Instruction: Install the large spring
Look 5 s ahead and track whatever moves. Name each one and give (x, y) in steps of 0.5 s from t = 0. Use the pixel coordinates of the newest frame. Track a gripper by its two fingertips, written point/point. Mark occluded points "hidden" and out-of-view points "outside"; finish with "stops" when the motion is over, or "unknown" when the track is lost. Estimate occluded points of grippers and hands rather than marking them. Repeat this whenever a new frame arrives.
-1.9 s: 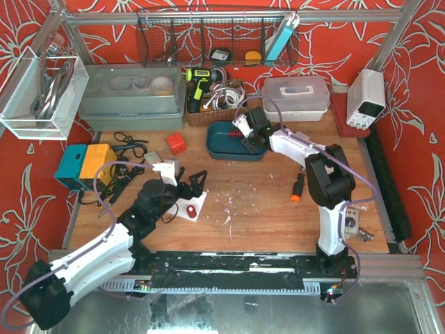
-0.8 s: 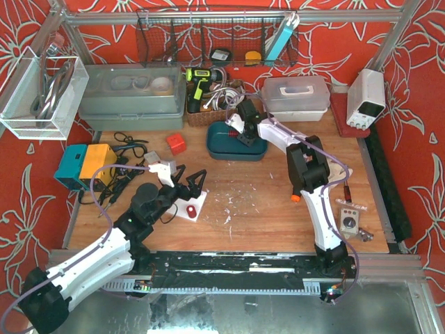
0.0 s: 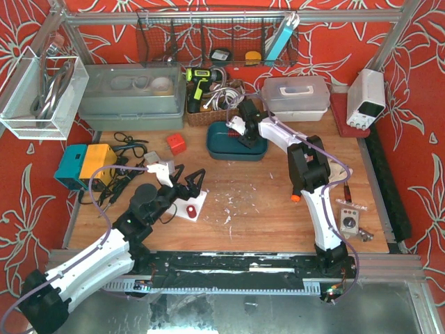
red spring: hidden hidden hidden hidden (227, 167) (218, 169) (216, 171) (215, 173) (191, 167) hidden hidden
robot's left gripper: (183, 165)/(203, 170) (181, 166)/(202, 170) (183, 169)/(202, 170) (198, 163)/(209, 162) (209, 162)/(218, 161) (217, 170)/(225, 168) (218, 169)/(222, 168) (216, 170)/(220, 169) (186, 163)/(192, 161) (161, 169)/(168, 166) (160, 173)/(168, 170)
robot's right gripper: (246, 143)/(250, 137) (247, 144)/(251, 138) (250, 139)/(255, 133) (238, 153)/(242, 146) (229, 172)/(233, 164) (221, 177)/(224, 168) (219, 178)/(222, 170) (217, 185)/(229, 163) (235, 177)/(256, 158) (240, 174)/(263, 157) (241, 174)/(263, 157)

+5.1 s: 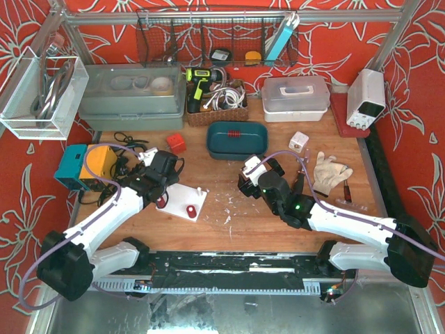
robot's left gripper: (161, 173)/(168, 170) (163, 175)/(170, 171) (160, 177)/(173, 171) (170, 160)/(193, 153) (188, 172)/(206, 175) (190, 171)/(207, 177) (189, 169)/(206, 176) (188, 169)/(205, 175) (187, 168)/(205, 175) stops
robot's right gripper: (241, 174)/(263, 157) (241, 174)/(263, 157) (240, 174)/(263, 157) (236, 166)/(259, 150) (235, 143)/(246, 134) (230, 138)/(234, 131) (233, 139)/(238, 133) (232, 137)/(236, 130) (234, 140)/(237, 133) (234, 139)/(237, 133) (239, 143)/(242, 137)

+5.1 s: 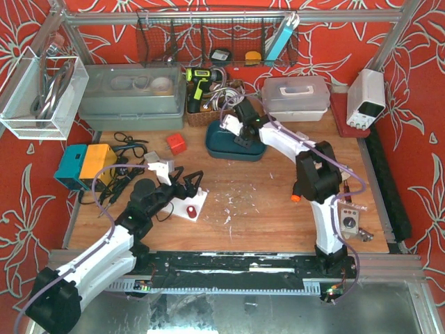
red spring: hidden hidden (234, 164) (225, 172) (216, 178) (216, 178) (212, 175) (205, 180) (202, 184) hidden hidden
robot's left gripper: (183, 168)/(202, 172) (177, 172)/(196, 173) (190, 167)/(202, 169) (207, 169)/(217, 170) (216, 176)/(224, 177) (219, 177)/(223, 177) (214, 177)/(218, 177) (188, 172)/(195, 172) (196, 178)/(203, 179) (195, 179)/(202, 180) (196, 183)/(203, 184)
robot's right gripper: (240, 139)/(243, 133) (236, 147)/(241, 140) (236, 171)/(241, 164) (224, 178)/(229, 170) (220, 184)/(224, 176) (220, 185)/(224, 177) (219, 187)/(231, 167) (236, 173)/(258, 155) (239, 171)/(262, 154) stops

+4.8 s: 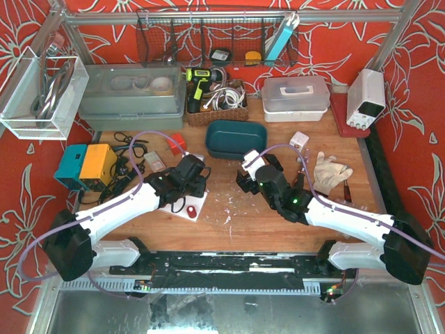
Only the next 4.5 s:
robot's left gripper: (195, 181)/(203, 182) (196, 184)/(203, 185) (195, 184)/(207, 187) (190, 162)/(211, 165) (156, 146)/(185, 150) (141, 153)/(169, 154) (145, 160)/(171, 161) stops
robot's right gripper: (239, 171)/(262, 154) (239, 171)/(262, 155) (240, 172)/(263, 155) (247, 163)/(272, 149) (294, 133)/(325, 132) (308, 152)/(336, 152) (299, 158)/(326, 156) (303, 160)/(329, 158) (306, 160)/(332, 160) (307, 159)/(333, 159)

